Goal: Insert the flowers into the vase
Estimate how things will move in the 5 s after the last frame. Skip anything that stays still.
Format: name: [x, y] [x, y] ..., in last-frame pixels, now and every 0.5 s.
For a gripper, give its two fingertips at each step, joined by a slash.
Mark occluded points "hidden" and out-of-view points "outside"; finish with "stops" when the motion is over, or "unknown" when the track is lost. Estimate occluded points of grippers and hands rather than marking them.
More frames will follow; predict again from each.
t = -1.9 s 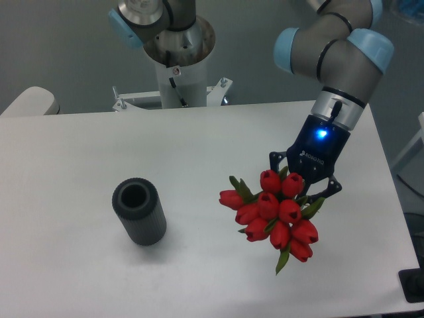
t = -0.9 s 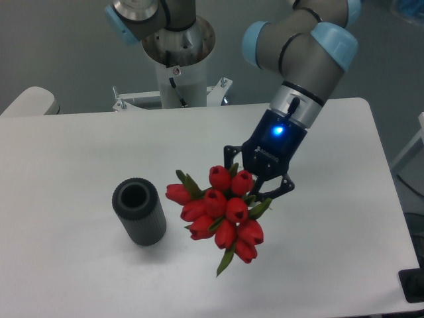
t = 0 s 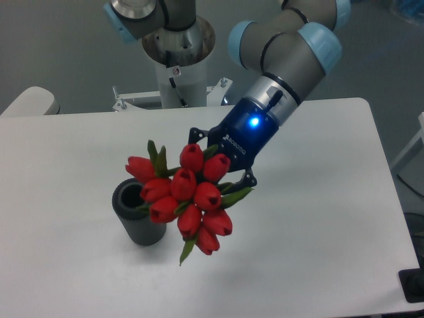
red tulip bouquet: [187, 196] [138, 179] [124, 173] [111, 168] [100, 164] [97, 165] [97, 166] [97, 165] [99, 169] [102, 175] [106, 179]
gripper: [194, 207]/[185, 199] [147, 195]/[139, 186] [120, 187]/[114, 179] [116, 186]/[110, 177] [109, 184]/[103, 175] [106, 186]/[100, 177] [107, 187]/[102, 178] [108, 187]/[103, 179] [108, 189]/[104, 181] [113, 196]/[108, 188] [114, 198]/[110, 190]

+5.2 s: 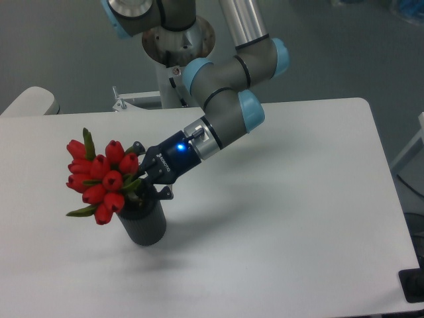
red tulip bouquet: [107, 181] [118, 179] [132, 180] [133, 182] [136, 183] [141, 182] stops
gripper: [117, 200]/[111, 191] [126, 204]/[117, 189] [128, 205]/[117, 187] [133, 209]/[116, 181] [142, 213]/[120, 178] [154, 210]/[130, 176] [167, 209]/[142, 176] [196, 203]/[167, 173] [258, 200]/[223, 177] [333, 193]/[290, 176] [362, 185]/[318, 169]

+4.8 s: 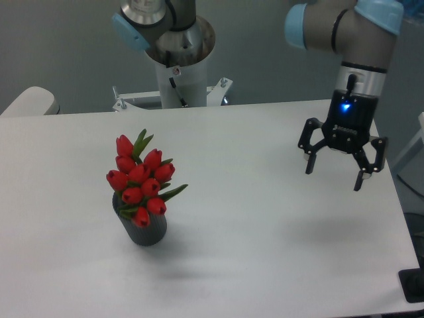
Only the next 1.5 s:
gripper: [355, 189]/[311, 174] [371, 175]/[332, 155] [355, 182]/[322, 154] [337, 205]/[302, 175]

